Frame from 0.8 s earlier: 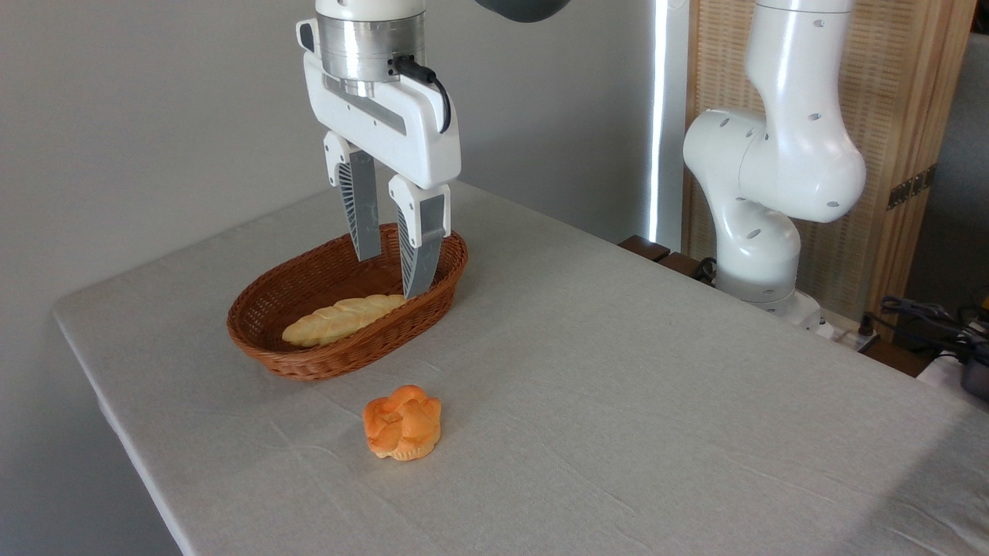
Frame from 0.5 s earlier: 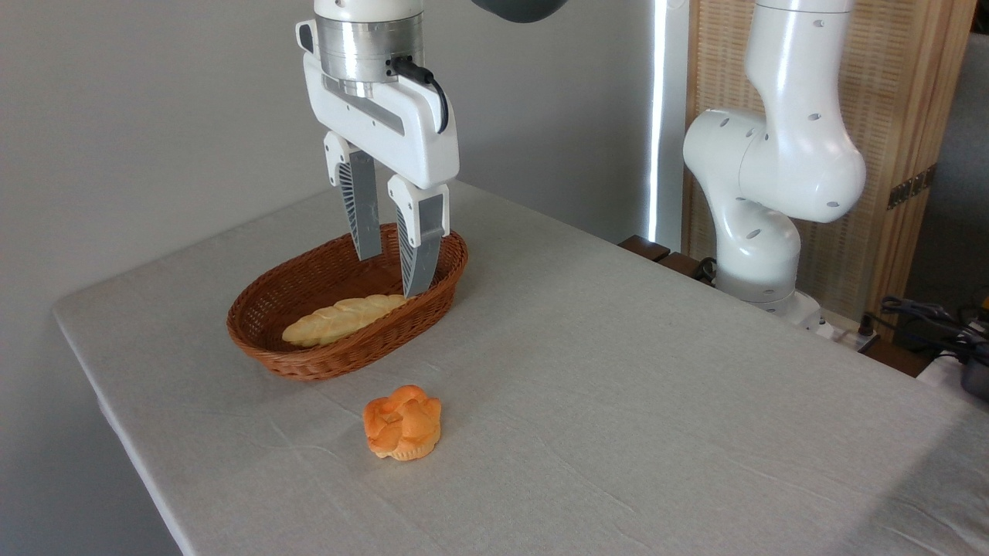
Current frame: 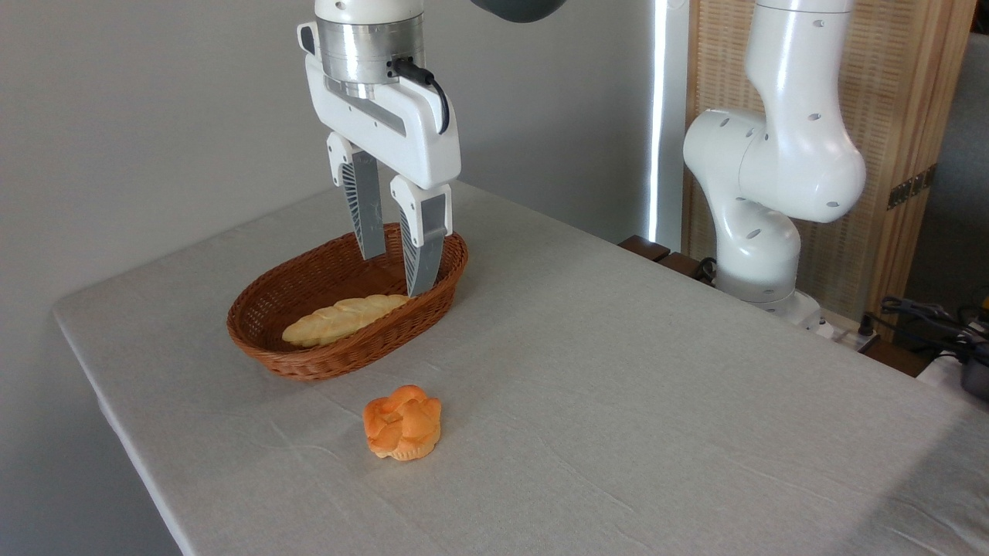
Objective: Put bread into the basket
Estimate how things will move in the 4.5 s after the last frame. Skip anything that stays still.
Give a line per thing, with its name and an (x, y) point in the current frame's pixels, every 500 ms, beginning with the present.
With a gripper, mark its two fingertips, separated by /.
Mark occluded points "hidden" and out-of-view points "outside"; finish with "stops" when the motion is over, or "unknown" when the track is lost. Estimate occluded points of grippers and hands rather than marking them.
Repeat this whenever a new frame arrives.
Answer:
round orange bread roll: (402, 423) (402, 423) (402, 423) (402, 423) (400, 423) (390, 415) (354, 372) (337, 307) (321, 282) (326, 281)
white gripper with gray fingers: (374, 256)/(419, 293) (376, 258)/(420, 295) (386, 318)/(433, 358) (394, 397)/(434, 437) (391, 408)/(425, 441) (380, 408)/(408, 436) (347, 362)/(368, 386) (333, 302)/(351, 323) (321, 275)/(343, 302) (321, 266)/(359, 302)

